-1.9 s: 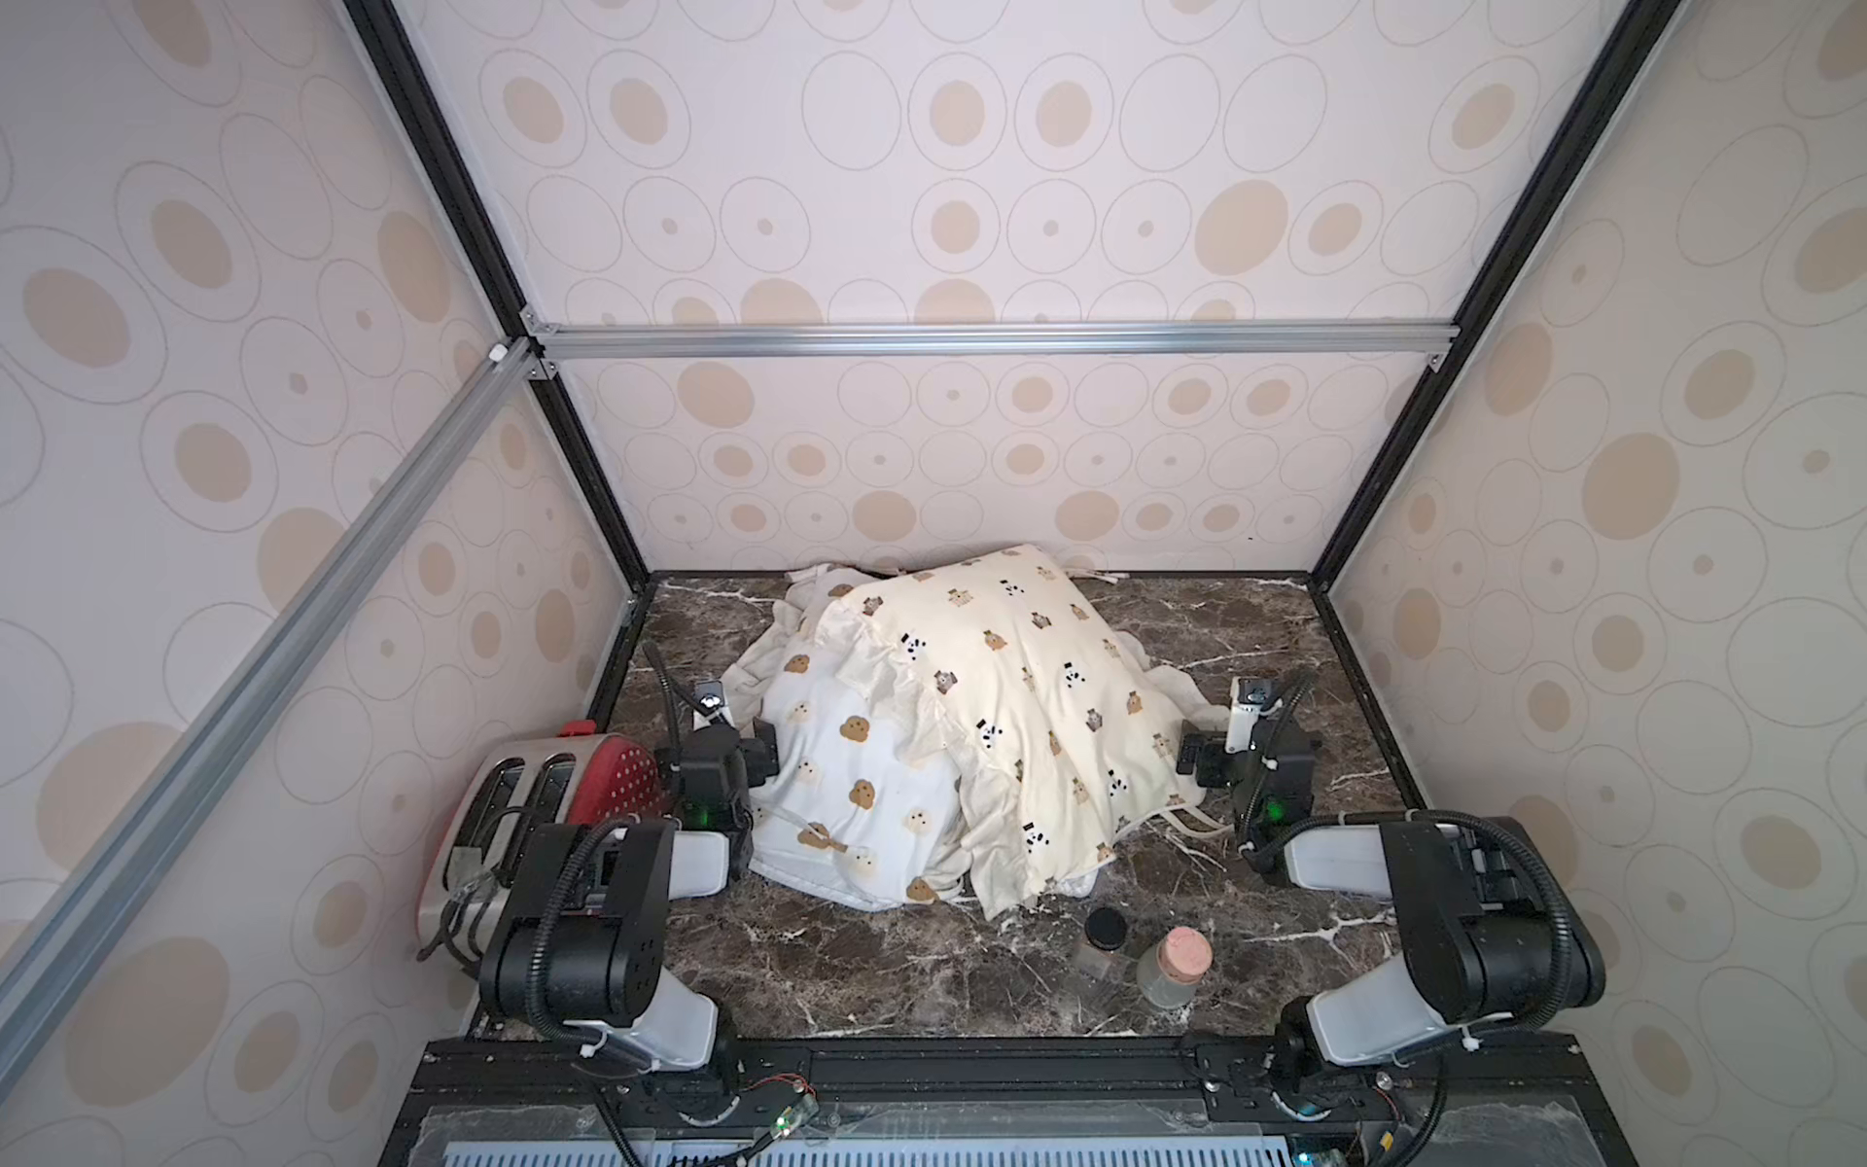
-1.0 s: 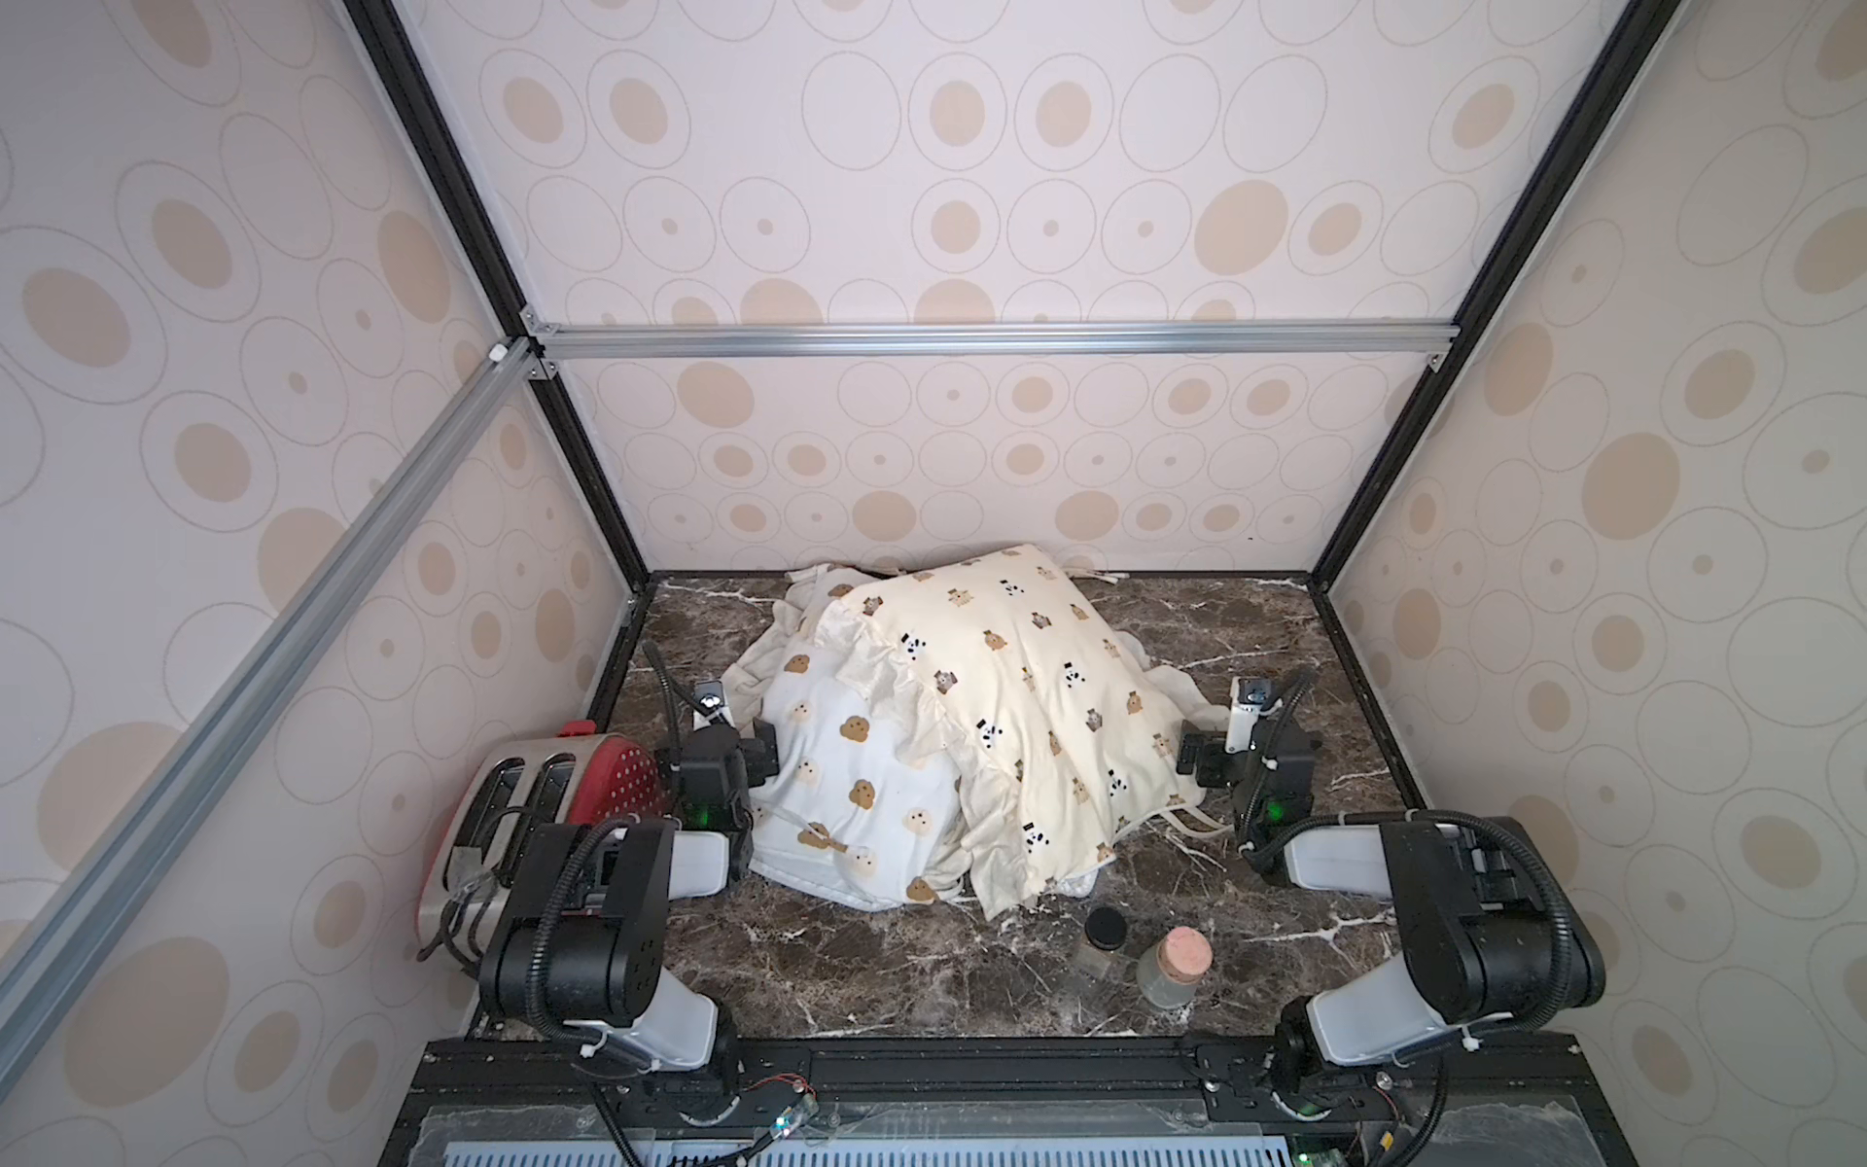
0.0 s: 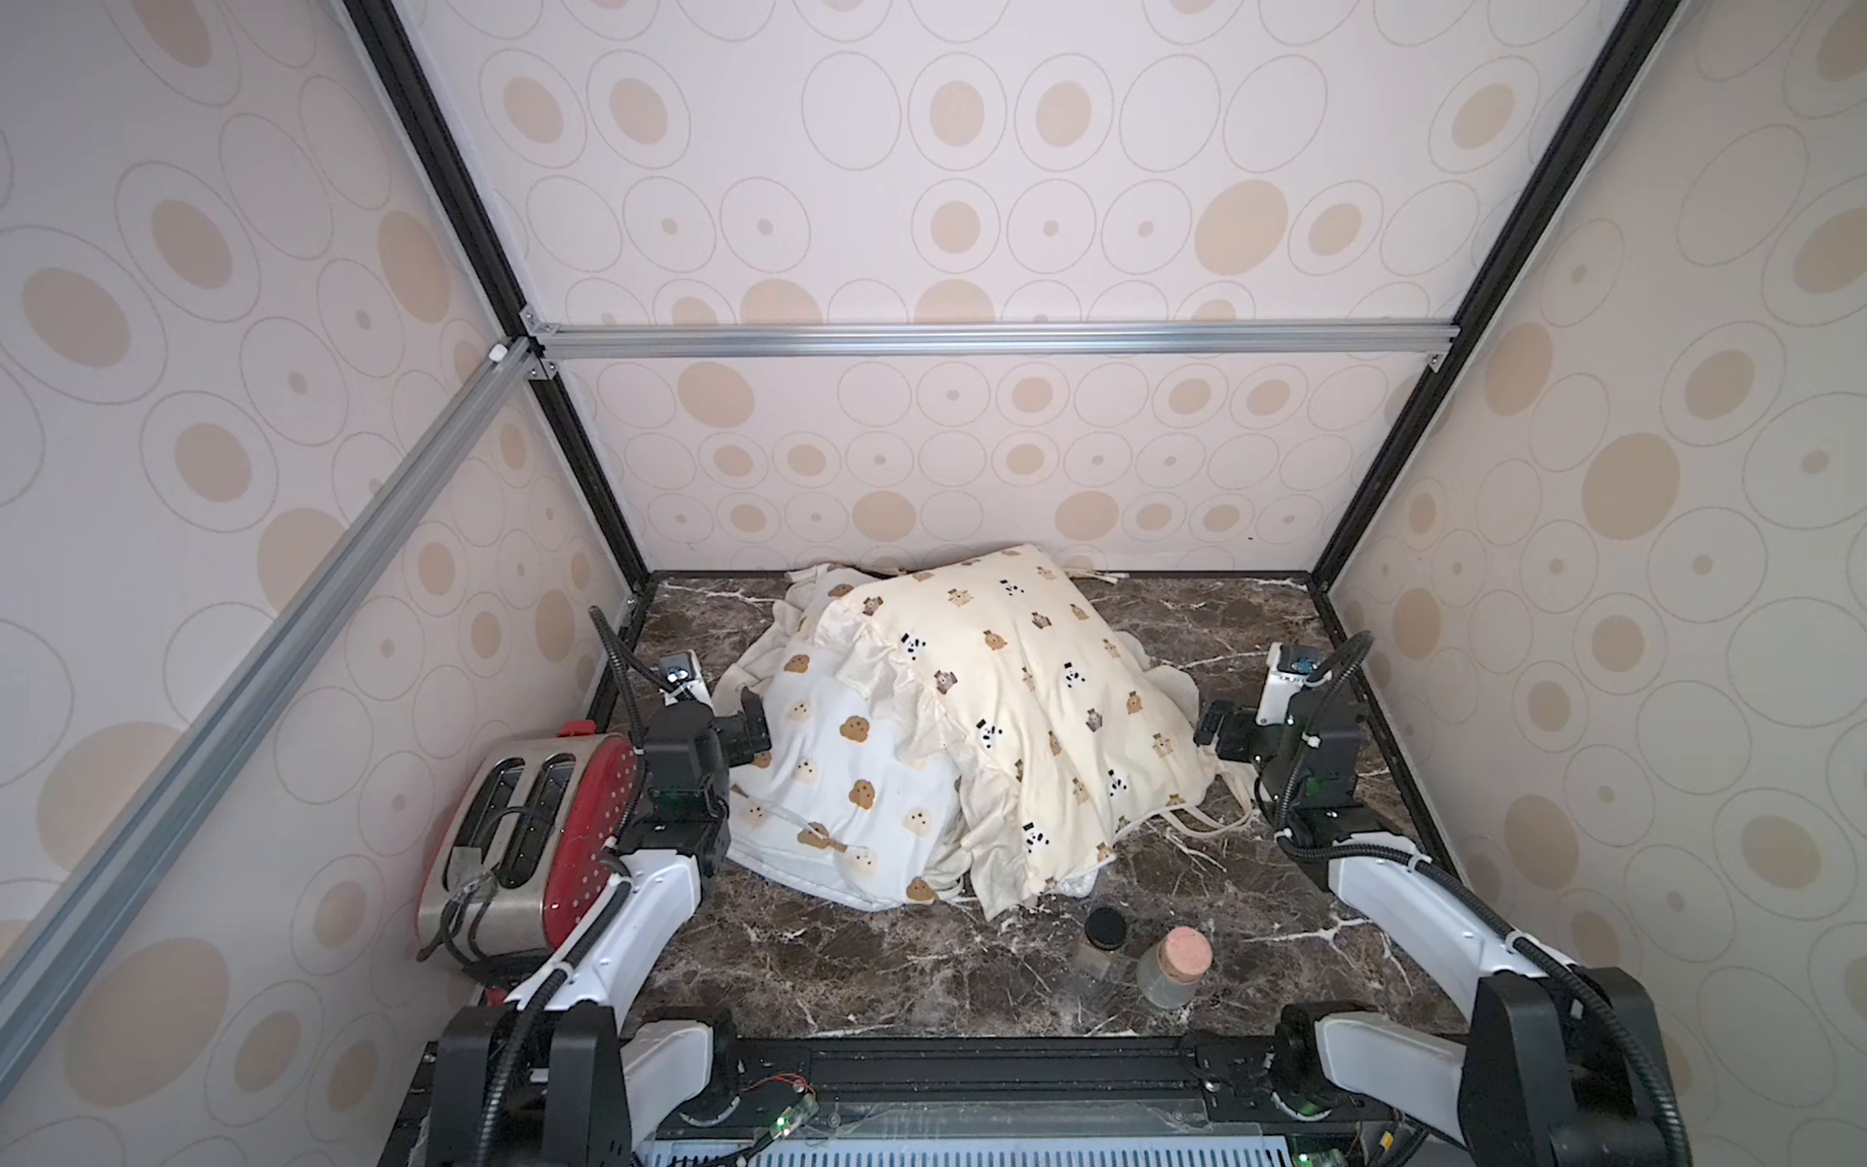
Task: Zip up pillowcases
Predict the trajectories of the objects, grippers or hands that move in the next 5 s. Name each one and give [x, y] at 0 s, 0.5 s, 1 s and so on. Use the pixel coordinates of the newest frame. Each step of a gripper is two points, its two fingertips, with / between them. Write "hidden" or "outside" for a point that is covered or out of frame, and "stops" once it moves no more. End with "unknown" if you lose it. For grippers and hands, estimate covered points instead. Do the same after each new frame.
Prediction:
cream pillow with panda print: [1030, 709] [1030, 709] [1030, 709] [1030, 709] [1033, 712] [1056, 716] [1103, 713] [1128, 711] stops
robot's left gripper: [664, 710]/[742, 691] [645, 724]/[715, 681] [737, 746]/[801, 709] [854, 758]/[920, 738] [909, 725]/[975, 711] [933, 696]/[999, 684] [1012, 627]/[1078, 622] [999, 627]/[1068, 626] [962, 688]/[1030, 675] [983, 757]/[1045, 741] [974, 806]/[1027, 791]
robot's right gripper: [1205, 690]/[1279, 700] [1198, 709]/[1264, 735] [1160, 748]/[1219, 773] [1148, 742]/[1208, 768] [1141, 738]/[1186, 759] [1162, 745]/[1165, 747] [1215, 735]/[1216, 736] [1225, 744]/[1246, 758] [1203, 749]/[1245, 777] [1161, 782]/[1208, 807] [1178, 800]/[1234, 826]

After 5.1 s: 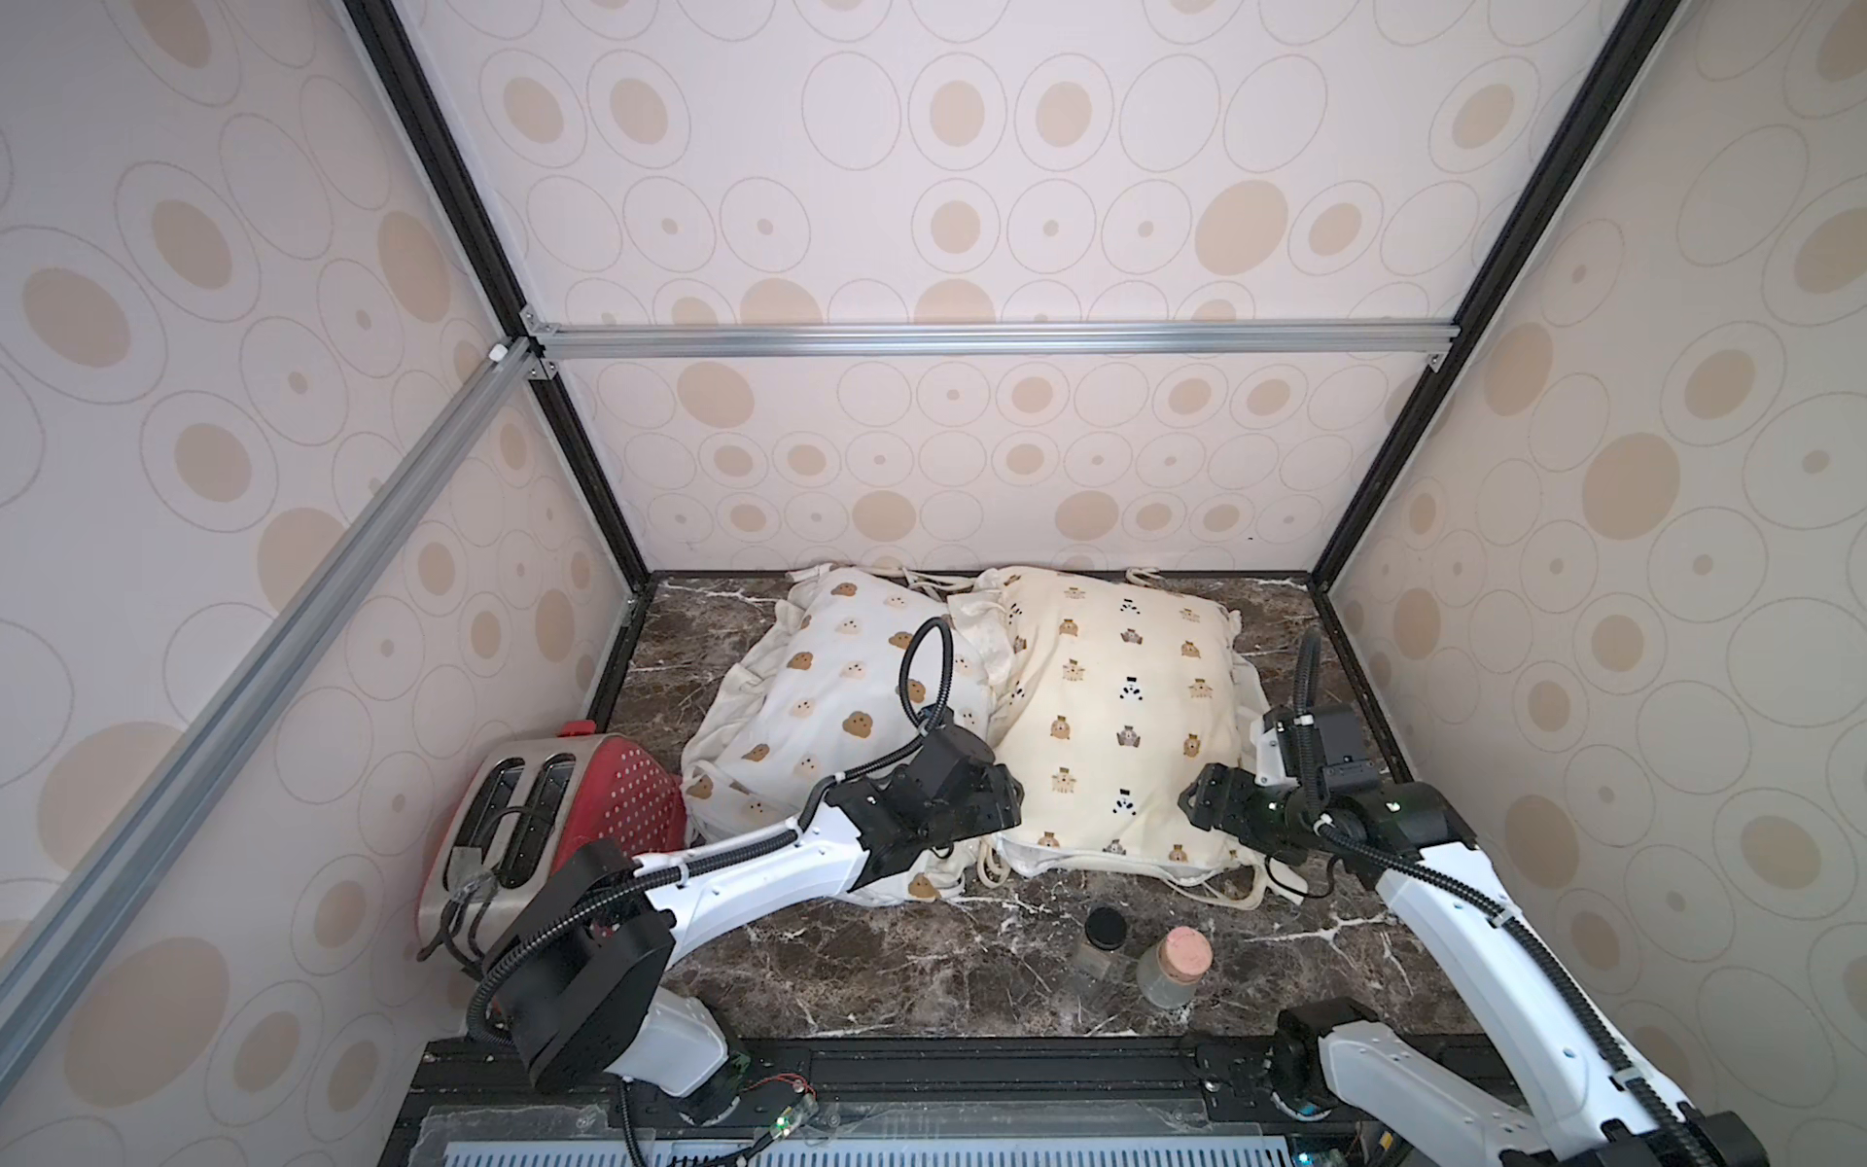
robot's left gripper: [972, 806]/[1020, 792] [969, 815]/[1005, 807] [988, 814]/[1003, 810] [1032, 787]/[1034, 787] [1039, 782]/[1040, 782] stops
robot's right gripper: [1182, 801]/[1239, 826] [1139, 836]/[1191, 858] [1146, 819]/[1196, 844] [1165, 772]/[1211, 803] [1150, 774]/[1192, 797] [1075, 811]/[1102, 820] [1043, 826]/[1064, 833] [1039, 818]/[1054, 823] [1043, 807]/[1058, 813] stops

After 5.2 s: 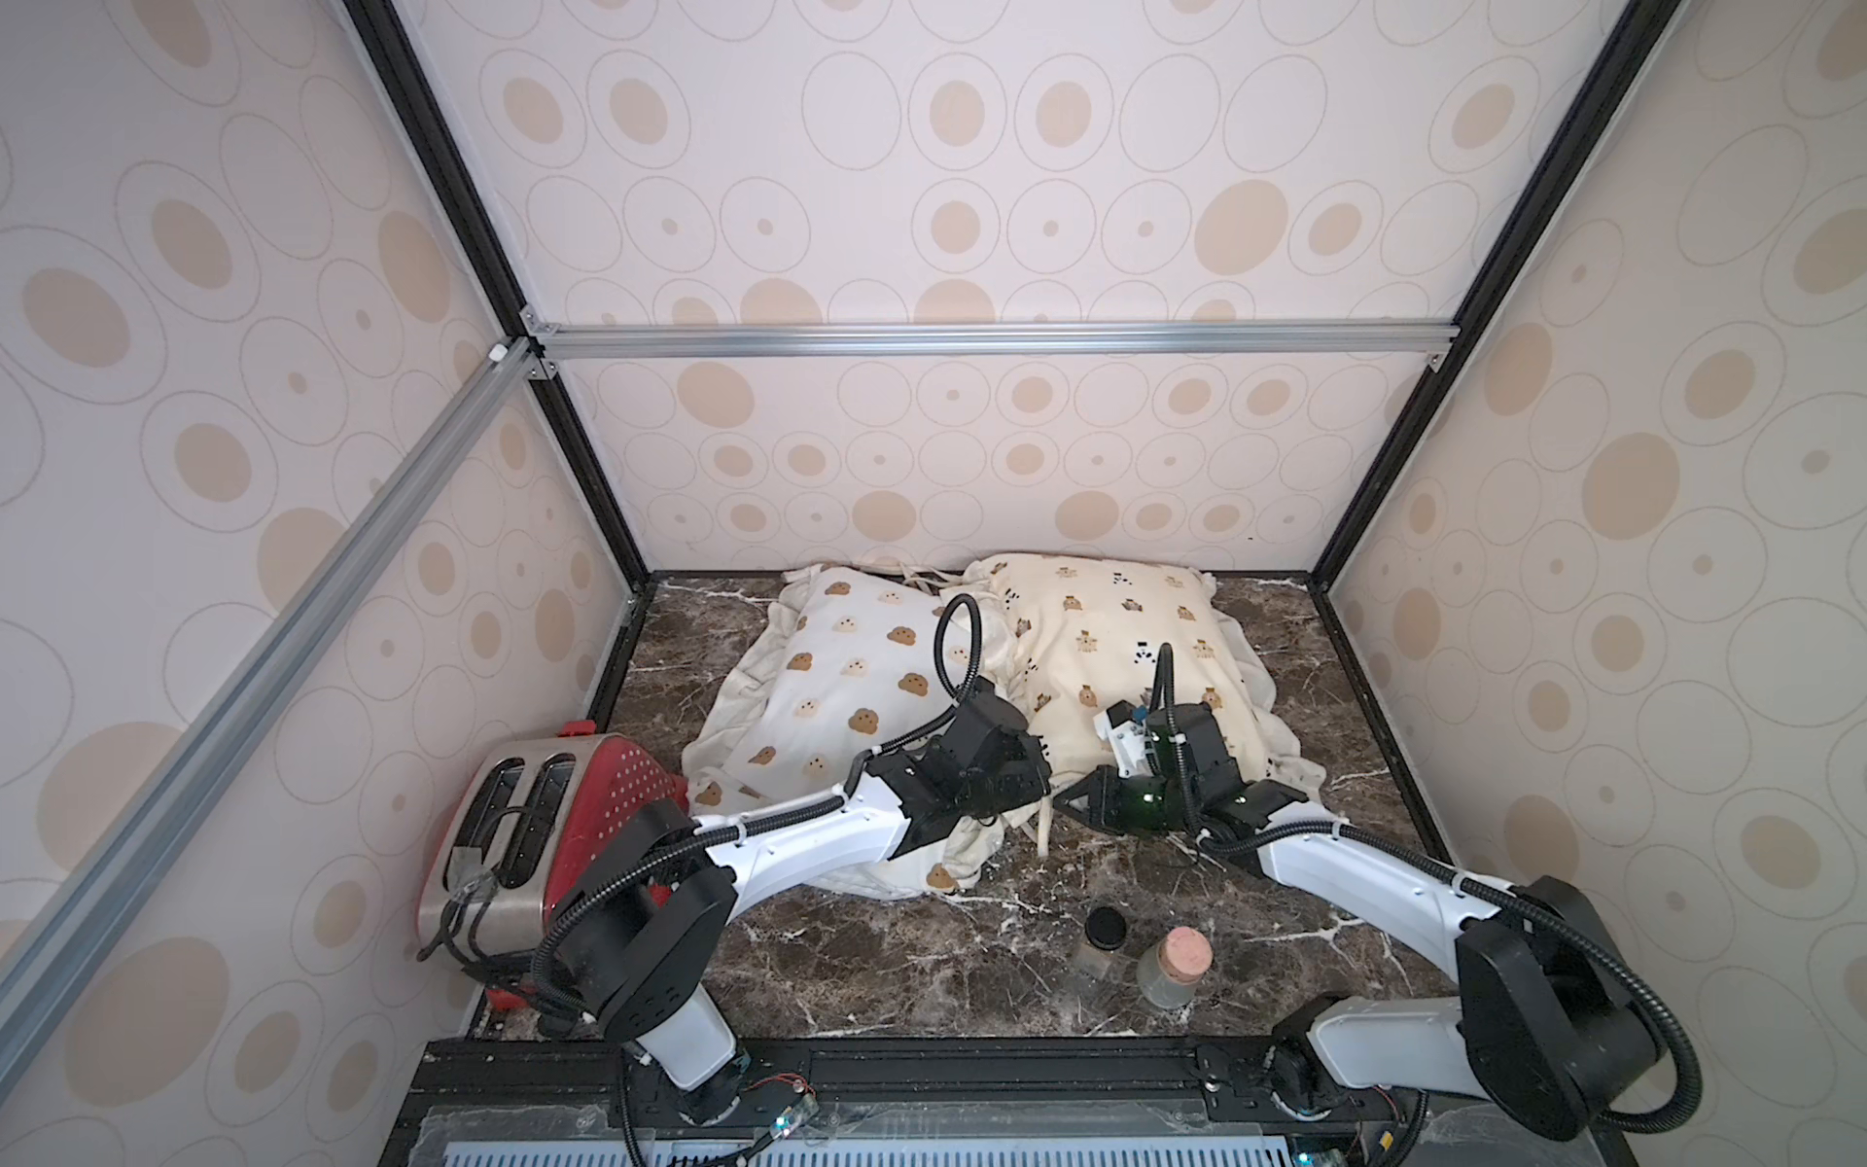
robot's left gripper: [1048, 771]/[1049, 770] [1045, 766]/[1046, 765] [1042, 765]/[1044, 765] [1013, 789]/[1042, 778] [1027, 803]/[1045, 793] [1039, 791]/[1040, 790] [1028, 779]/[1030, 779] [1010, 774]/[1011, 773] [983, 754]/[984, 754] [970, 737]/[971, 737] [985, 725]/[987, 724]
robot's right gripper: [1057, 803]/[1058, 803] [1076, 811]/[1077, 811] [1074, 813]/[1075, 813] [1061, 821]/[1062, 821] [1059, 822]/[1060, 822] [1061, 827]/[1062, 827] [1072, 833]/[1073, 833] [1108, 845]/[1109, 846] [1148, 856]/[1149, 856] [1193, 863]/[1195, 864] [1225, 838]/[1227, 839]

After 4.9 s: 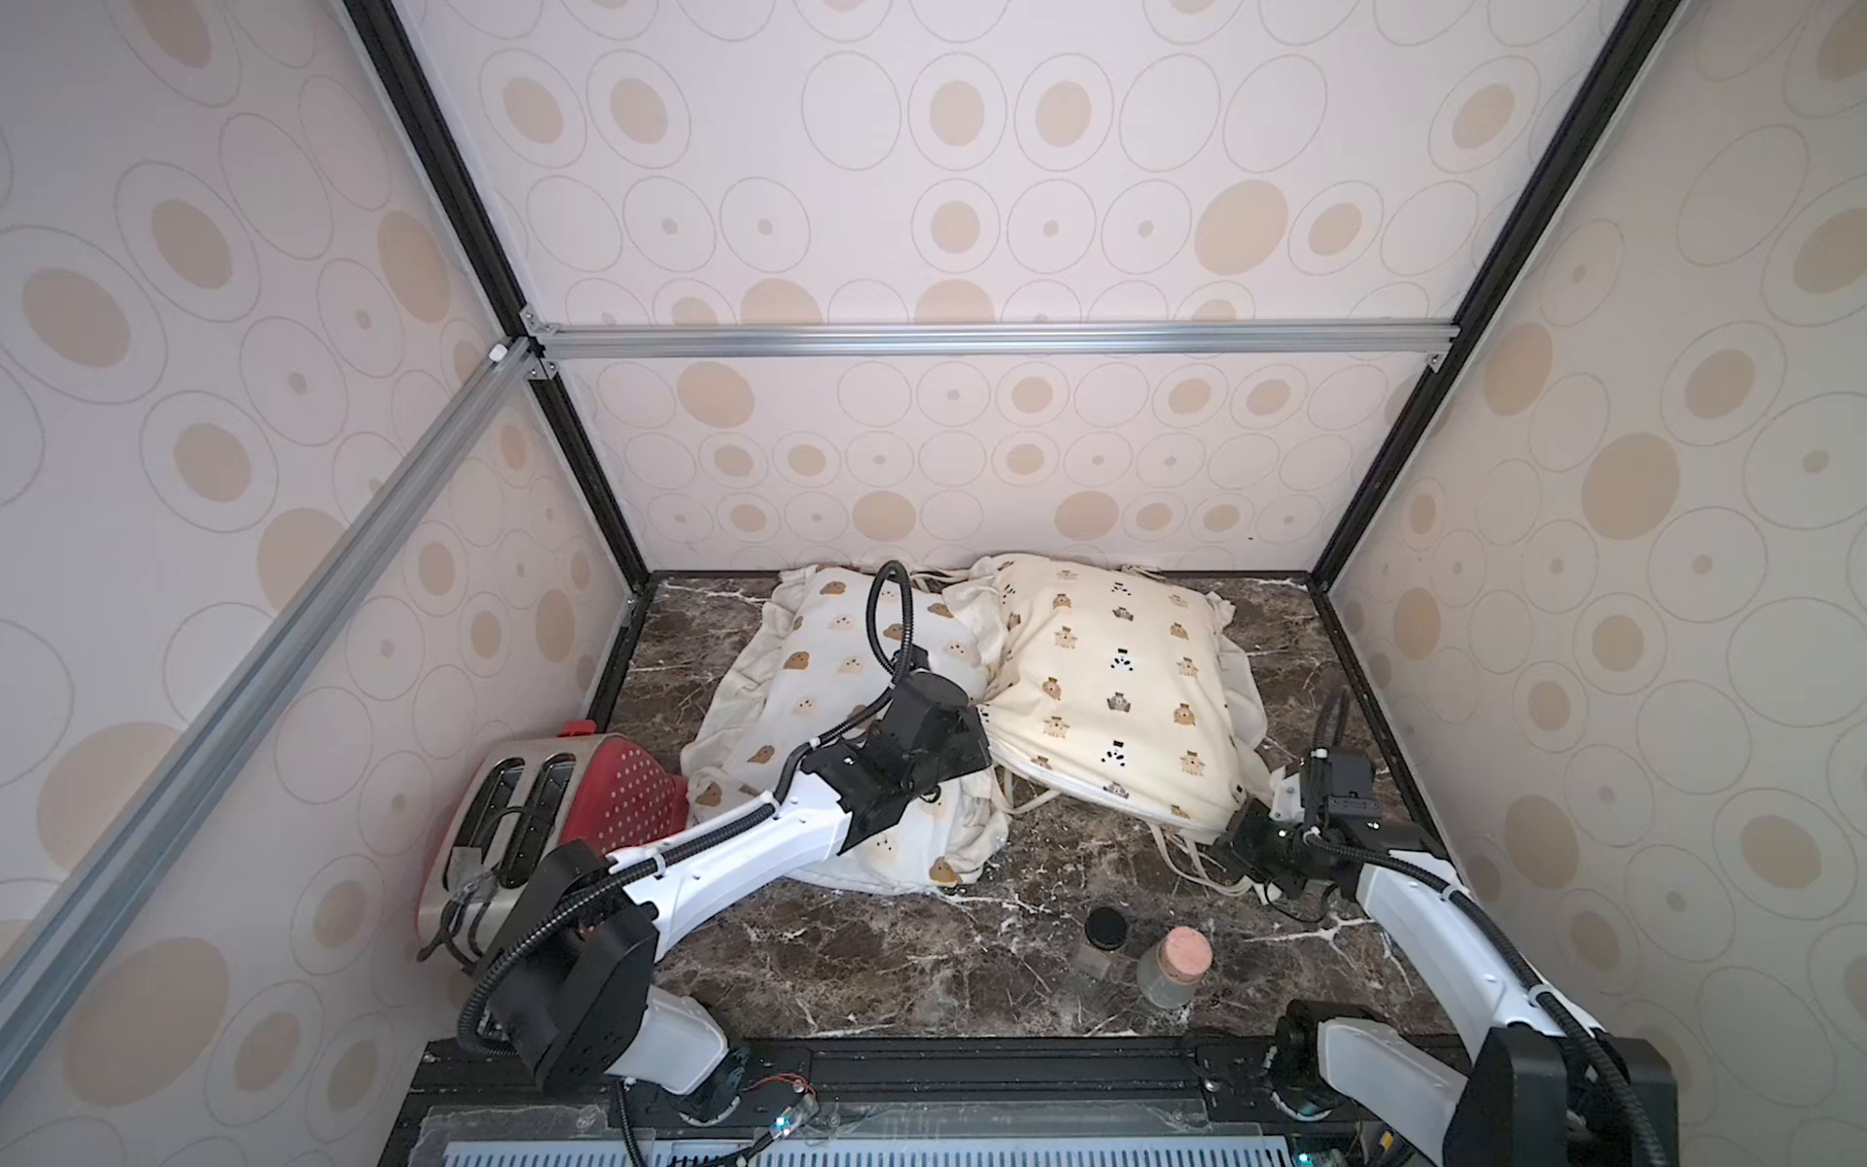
cream pillow with panda print: [1117, 691] [1146, 679] [1176, 675] stops
white pillow with brown bear print: [852, 729] [852, 729] [852, 729] [852, 729] [852, 729] [852, 729] [855, 729] [858, 724] [879, 717] [904, 710] [907, 709]
robot's left gripper: [974, 728]/[975, 727] [1052, 718]/[1054, 717] [1098, 721]/[1099, 721] [1056, 716]/[1117, 711] [970, 710]/[1046, 706] [892, 754]/[971, 750] [839, 776]/[918, 766] [822, 780]/[902, 768] [807, 775]/[887, 760] [762, 785]/[837, 754] [751, 826]/[807, 791]
robot's right gripper: [1218, 847]/[1220, 847] [1278, 789]/[1279, 790] [1299, 785]/[1300, 787] [1271, 756]/[1292, 787] [1158, 769]/[1195, 796] [1024, 802]/[1067, 815] [948, 810]/[987, 818] [952, 809]/[960, 810] [982, 776]/[983, 776] [1025, 746]/[1035, 747] [1006, 765]/[1031, 767]

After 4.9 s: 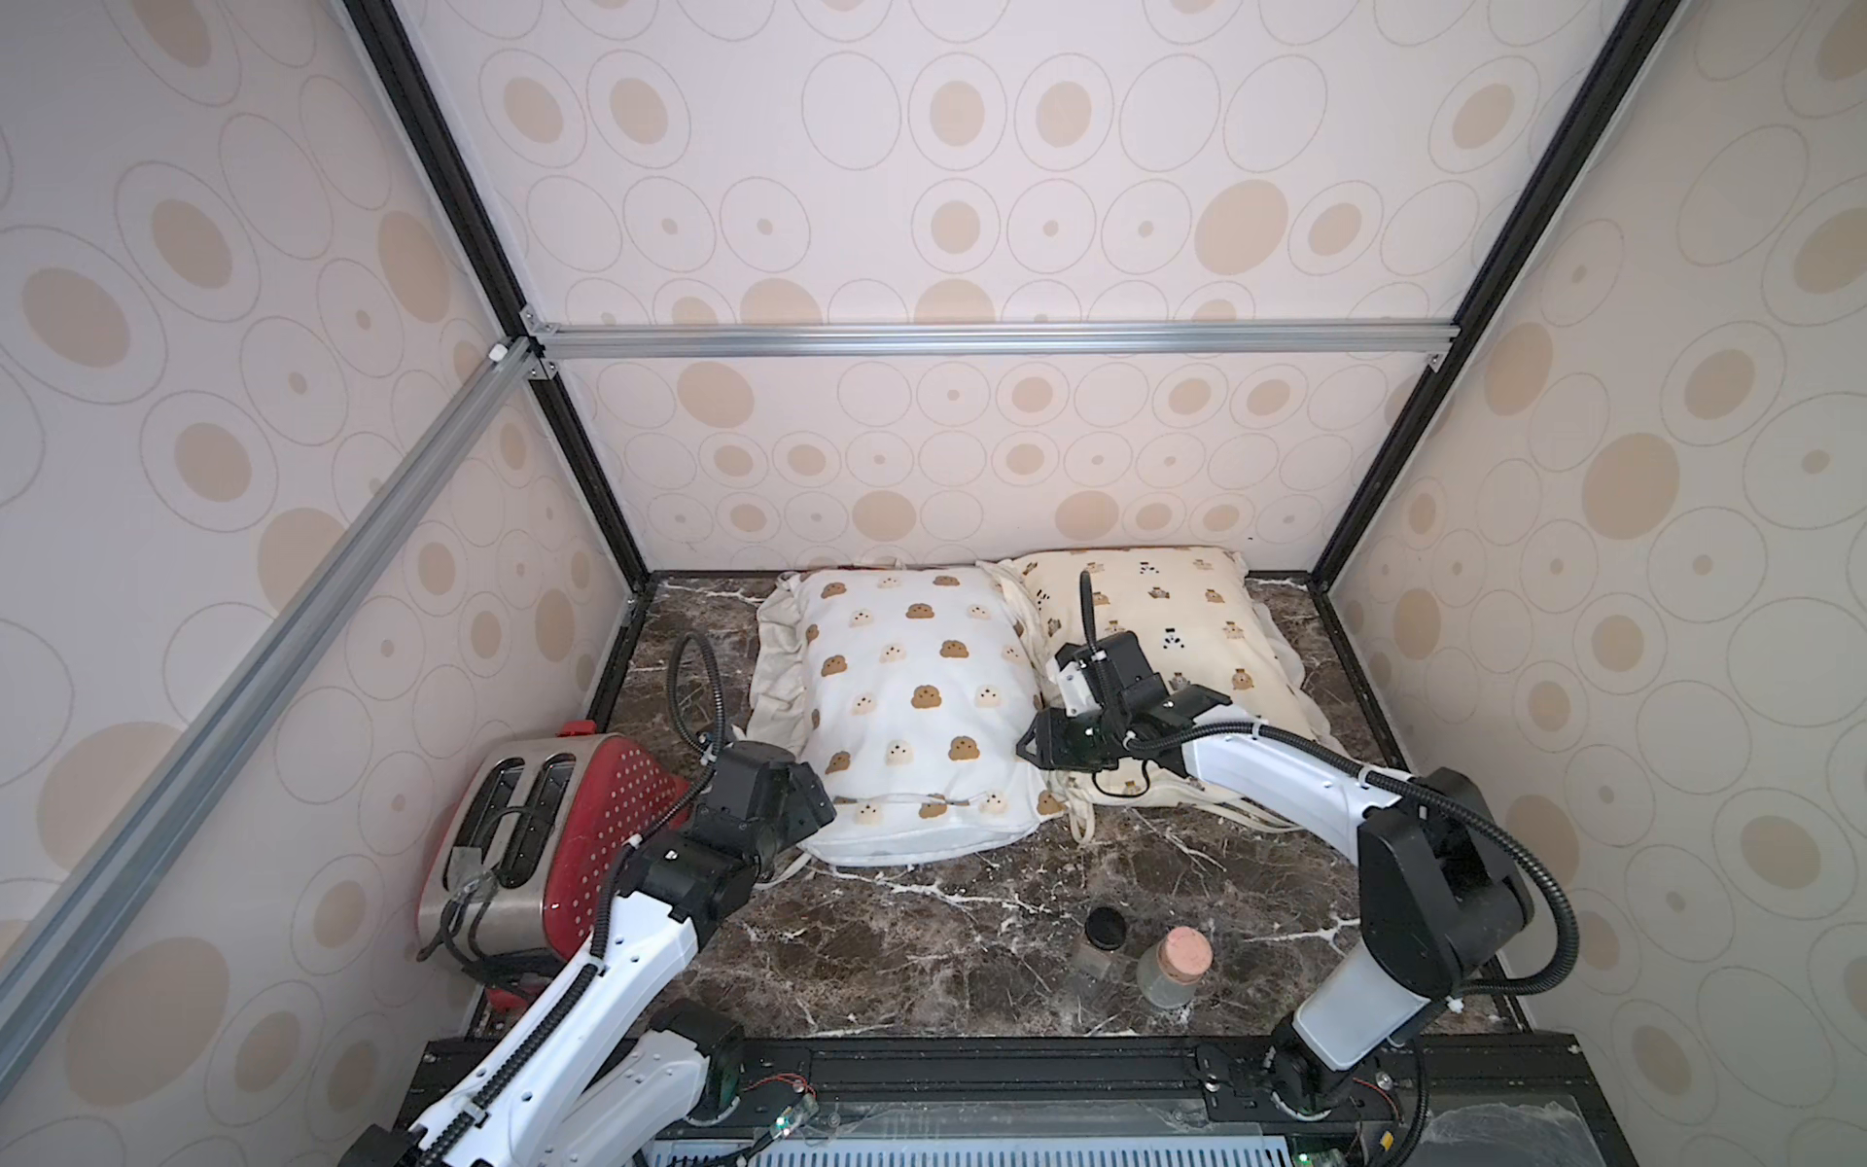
robot's left gripper: [754, 817]/[815, 782] [750, 855]/[784, 827] [764, 844]/[788, 821] [777, 837]/[796, 817] [795, 825]/[797, 823] [839, 802]/[840, 801] [869, 804]/[870, 802] stops
robot's right gripper: [1017, 751]/[1042, 753] [966, 825]/[992, 825] [964, 833]/[991, 834] [961, 831]/[989, 831] [971, 814]/[1001, 816] [971, 753]/[1001, 755] [984, 765]/[1019, 770] [919, 816]/[957, 813] [889, 824]/[930, 818] [891, 817]/[933, 811] [921, 848]/[957, 841]

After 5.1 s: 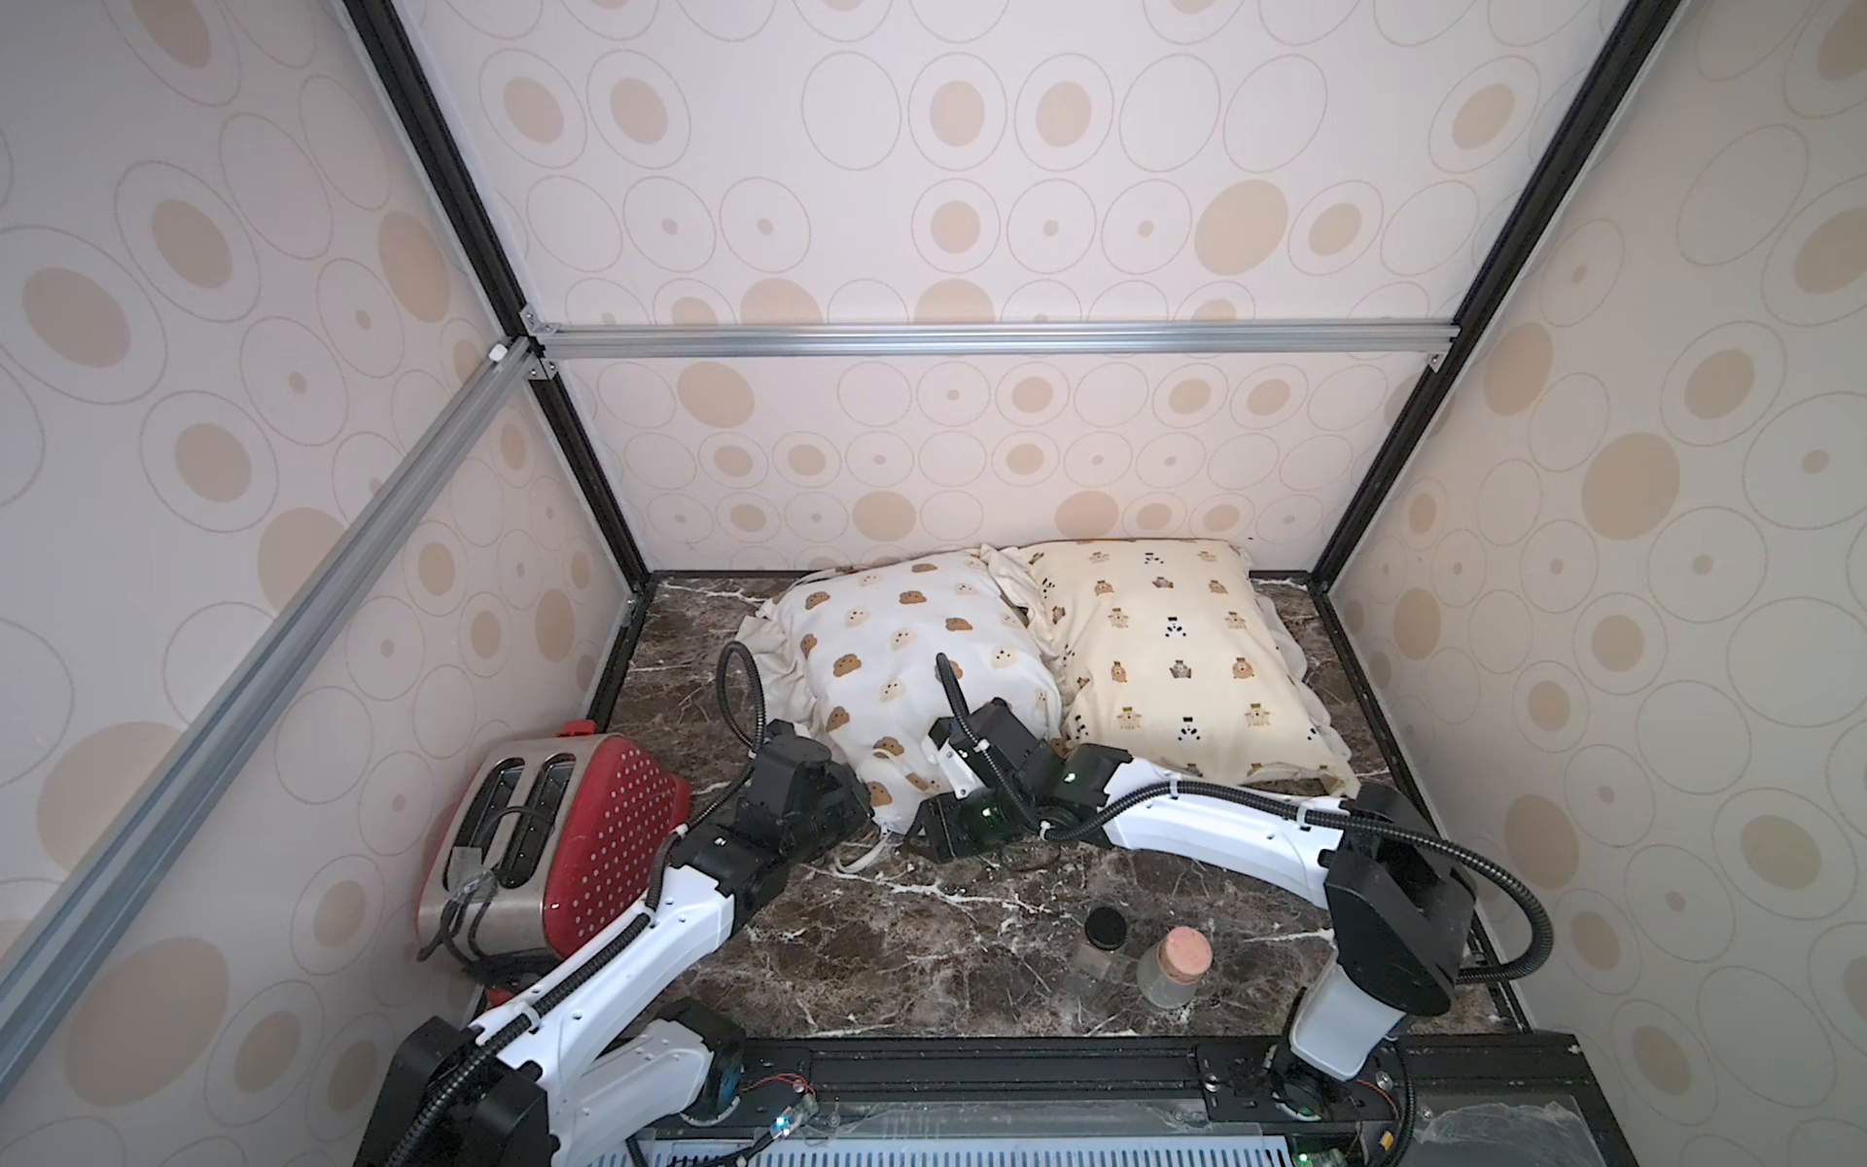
robot's left gripper: [868, 795]/[870, 794] [868, 789]/[869, 788] [869, 787]/[871, 786] [870, 787]/[871, 786] [873, 785]/[874, 784] [873, 785]/[875, 784] [873, 786]/[874, 785] [863, 791]/[864, 790] [833, 786]/[834, 785] [815, 782]/[817, 781] [818, 811]/[850, 791]
robot's right gripper: [907, 845]/[937, 839] [877, 853]/[898, 848] [872, 855]/[895, 848] [856, 842]/[879, 834] [856, 840]/[874, 832] [861, 837]/[871, 832] [870, 834]/[870, 834] [875, 837]/[875, 837] [898, 851]/[899, 851] [919, 861]/[920, 860] [920, 863]/[921, 863]

